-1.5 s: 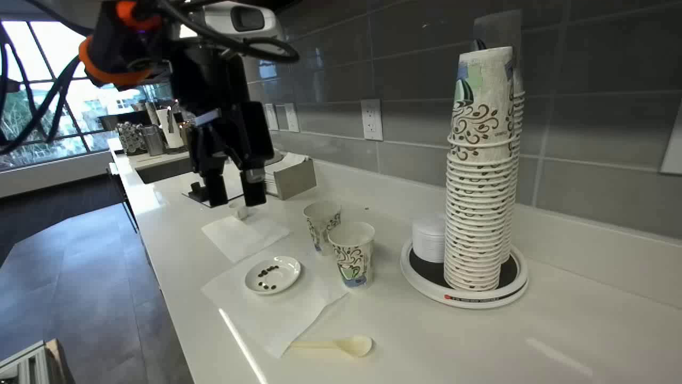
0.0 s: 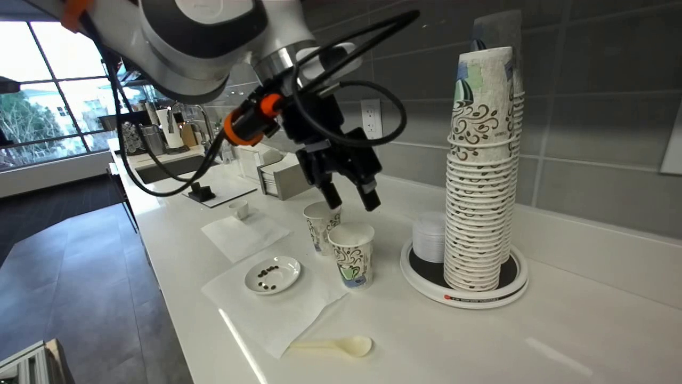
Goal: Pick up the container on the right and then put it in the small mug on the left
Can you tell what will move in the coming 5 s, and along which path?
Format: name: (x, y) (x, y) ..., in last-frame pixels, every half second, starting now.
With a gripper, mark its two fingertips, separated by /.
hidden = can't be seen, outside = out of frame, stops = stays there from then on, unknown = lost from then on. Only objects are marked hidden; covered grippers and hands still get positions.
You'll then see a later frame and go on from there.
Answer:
gripper: (373, 207)/(338, 207) (451, 251)/(408, 250) (494, 354)/(446, 335) (507, 367)/(456, 347) outside/(450, 378) outside outside outside outside outside outside

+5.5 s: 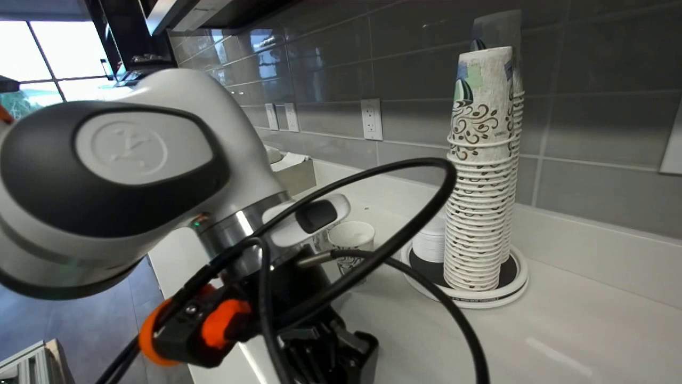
small creamer container with red lid: hidden (330, 366) (338, 360) (343, 302) (311, 225) (245, 176) (185, 133) (175, 127) (166, 130) (151, 131) (173, 145)
gripper: outside (318, 368)/(317, 368) (326, 369)/(325, 369) (342, 303)/(341, 303) (304, 211)/(304, 211) (238, 176)/(238, 176) (181, 129)/(180, 130) (173, 124)/(172, 124) (163, 126)/(162, 126) (146, 126)/(145, 127) (177, 141)/(177, 141)

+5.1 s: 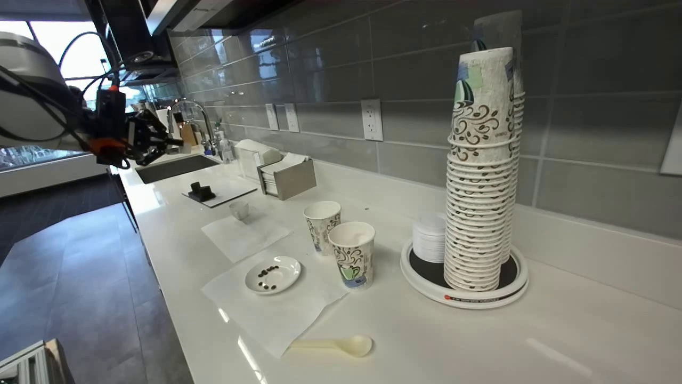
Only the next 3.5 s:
small creamer container with red lid: (176, 147) (208, 167) (221, 189) (232, 197) hidden hidden hidden hidden
gripper: (180, 143)/(180, 144) (203, 165)/(203, 165) (219, 184)/(219, 185) (230, 193)/(230, 193) (235, 193)/(234, 199) (228, 176)/(225, 196) (196, 153)/(185, 181) (170, 129)/(142, 155)

